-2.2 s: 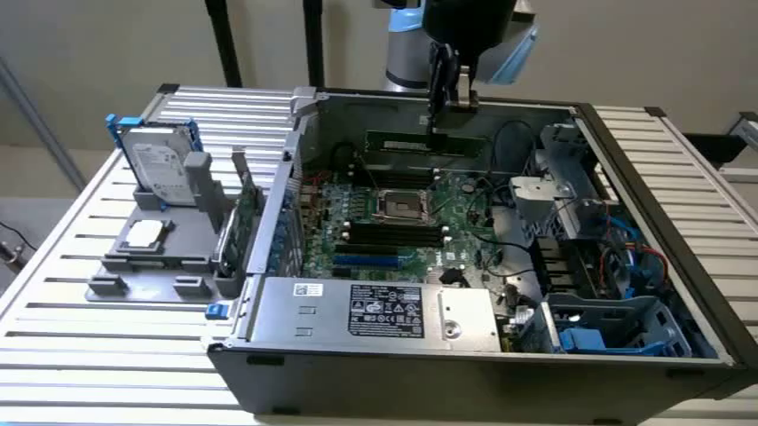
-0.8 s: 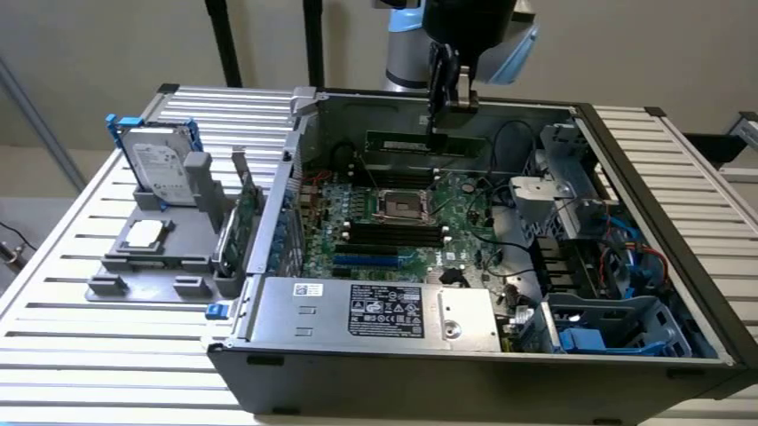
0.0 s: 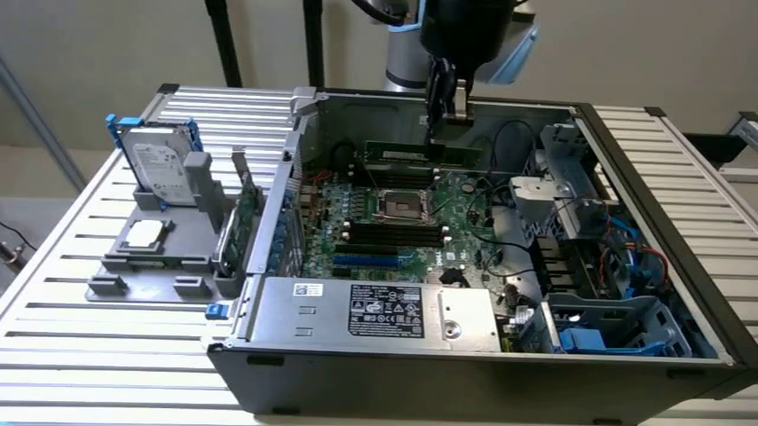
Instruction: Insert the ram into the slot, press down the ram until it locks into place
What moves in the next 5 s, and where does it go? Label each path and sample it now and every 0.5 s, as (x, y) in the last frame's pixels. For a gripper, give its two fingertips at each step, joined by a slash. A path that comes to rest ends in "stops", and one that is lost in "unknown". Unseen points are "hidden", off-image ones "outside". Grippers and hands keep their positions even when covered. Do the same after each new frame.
green RAM stick: (422, 155) (417, 161) (413, 167) (409, 173) (405, 178) (404, 183) (404, 189) (403, 194) (402, 199) (401, 204) (400, 209)
gripper: (433, 146)/(433, 147) (429, 151)/(429, 153) (423, 157)/(423, 158) (418, 162)/(418, 163) (417, 167)/(417, 169) (415, 172)/(416, 174) (414, 177)/(414, 179) (412, 182)/(413, 184) (411, 187)/(411, 189) (410, 192)/(410, 194) (409, 197)/(409, 198)

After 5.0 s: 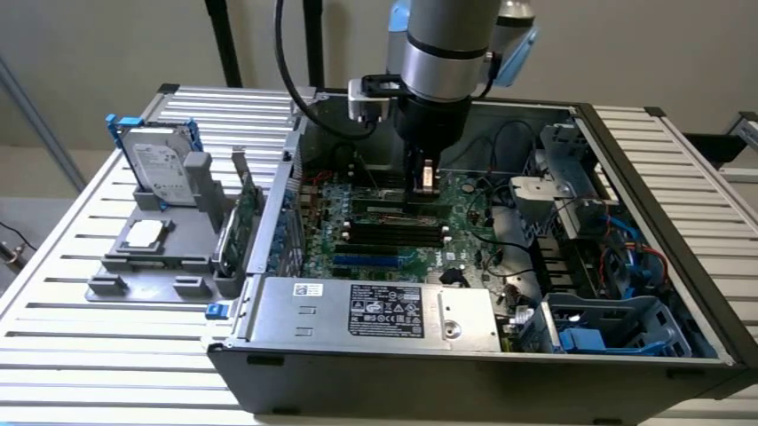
green RAM stick: (400, 209) (400, 215) (399, 219) (398, 222) (398, 225) stops
gripper: (409, 197)/(409, 198) (407, 201)/(407, 203) (405, 205)/(406, 207) (404, 209)/(405, 210) (404, 211)/(404, 213) (404, 213)/(404, 214) stops

